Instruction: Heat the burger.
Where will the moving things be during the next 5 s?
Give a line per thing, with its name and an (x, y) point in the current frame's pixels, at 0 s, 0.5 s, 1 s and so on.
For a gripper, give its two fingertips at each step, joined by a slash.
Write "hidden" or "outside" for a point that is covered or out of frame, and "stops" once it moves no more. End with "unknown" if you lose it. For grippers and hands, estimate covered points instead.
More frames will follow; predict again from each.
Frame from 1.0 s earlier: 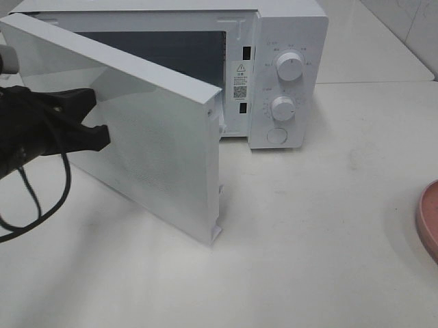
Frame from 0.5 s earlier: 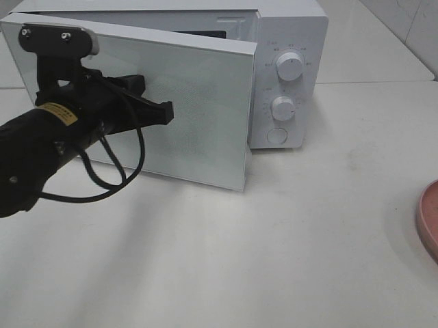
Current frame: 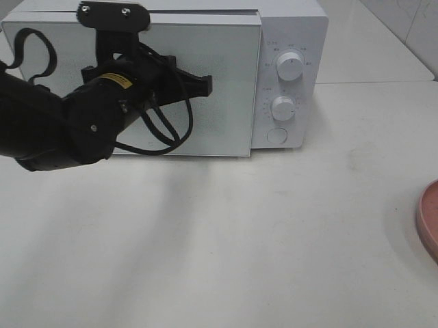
black robot gripper: (209, 85)/(174, 64) (235, 93)/(198, 74) (233, 93)/(197, 73) (247, 139)/(229, 112) (198, 178)/(167, 151) (105, 188)/(36, 169) outside outside outside outside outside

